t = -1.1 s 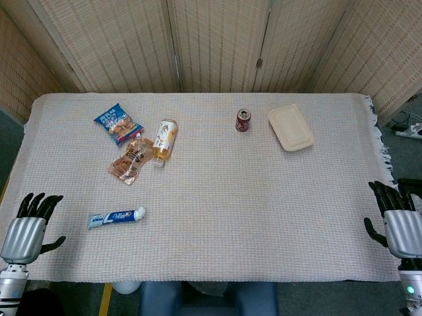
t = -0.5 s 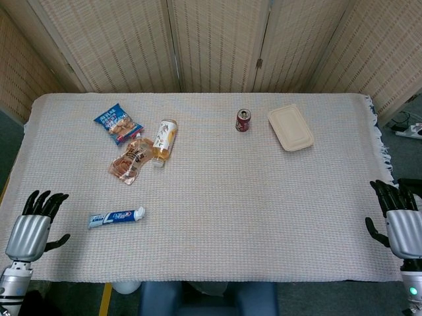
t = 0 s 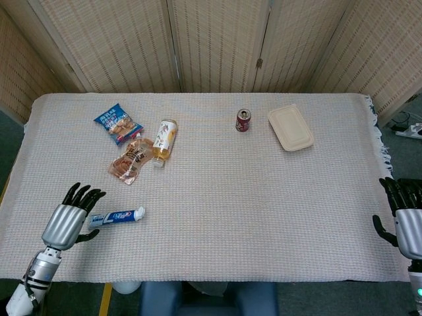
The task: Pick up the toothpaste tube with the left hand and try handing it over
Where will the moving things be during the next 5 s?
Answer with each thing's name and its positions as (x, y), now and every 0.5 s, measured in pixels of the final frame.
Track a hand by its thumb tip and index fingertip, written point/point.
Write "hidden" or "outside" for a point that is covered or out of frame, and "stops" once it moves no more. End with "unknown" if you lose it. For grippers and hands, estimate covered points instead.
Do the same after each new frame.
blue and white toothpaste tube: (117, 217) (117, 217) (117, 217) (116, 214) (117, 213) (121, 211) (133, 206) (164, 208) (181, 211) stops
left robot hand: (98, 230)/(105, 193) (119, 234)/(130, 201) (117, 228)/(125, 202) (111, 221)/(115, 203) (113, 219)/(116, 207) (117, 218)/(117, 207) (131, 212)/(132, 201) (159, 214)/(161, 203) (174, 217)/(177, 205) stops
right robot hand: (375, 216)/(380, 179) (376, 216)/(381, 179) (377, 217)/(383, 180) (375, 217)/(380, 180) (375, 216)/(380, 180) (372, 215)/(377, 179) (326, 215)/(320, 178) (261, 216)/(245, 193) (221, 224)/(206, 203) (216, 222)/(203, 204) (220, 221)/(210, 205)

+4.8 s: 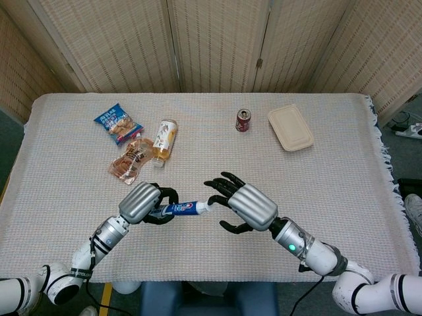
blue and white toothpaste tube: (179, 209) (180, 207) (186, 209) (189, 209) (188, 208) (187, 208) (185, 205) (185, 205) (185, 205) (182, 205) (168, 204)
left robot hand: (173, 215)/(176, 203) (174, 213)/(176, 201) (180, 216)/(182, 204) (185, 217)/(186, 204) (186, 215)/(186, 202) (184, 214)/(185, 202) (182, 211)/(183, 200) (182, 212)/(183, 200) (183, 213)/(183, 200) (179, 213)/(179, 200) (161, 211)/(164, 200)
right robot hand: (220, 222)/(209, 204) (219, 221)/(212, 206) (205, 230)/(193, 191) (193, 235)/(179, 181) (187, 234)/(174, 181) (184, 232)/(172, 180) (186, 230)/(175, 178) (182, 229)/(173, 177) (180, 229)/(171, 176) (190, 224)/(181, 168) (221, 214)/(215, 157)

